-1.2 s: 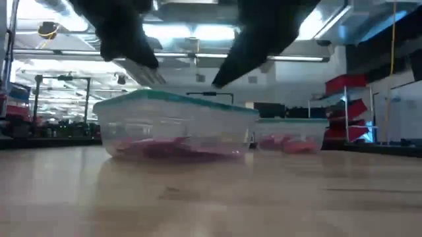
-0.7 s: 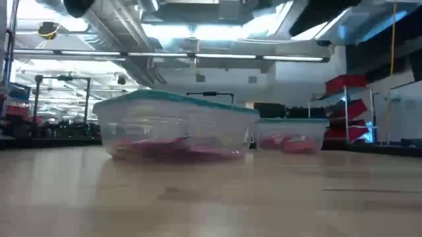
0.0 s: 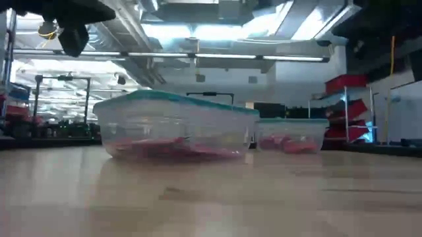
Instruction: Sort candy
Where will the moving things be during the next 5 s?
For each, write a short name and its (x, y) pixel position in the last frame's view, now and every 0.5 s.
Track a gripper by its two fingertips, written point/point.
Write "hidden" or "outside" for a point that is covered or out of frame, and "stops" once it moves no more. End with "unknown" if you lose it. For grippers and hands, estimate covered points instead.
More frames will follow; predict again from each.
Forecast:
robot's left gripper: (114, 14)/(114, 14) (124, 32)/(124, 32) (108, 46)/(108, 46) (105, 51)/(105, 51) stops
robot's right gripper: (335, 27)/(335, 27) (346, 23)/(346, 23) (362, 4)/(362, 4) (348, 50)/(348, 50) (349, 76)/(349, 76) (349, 76)/(349, 76) (349, 67)/(349, 67) (350, 52)/(350, 52) stops

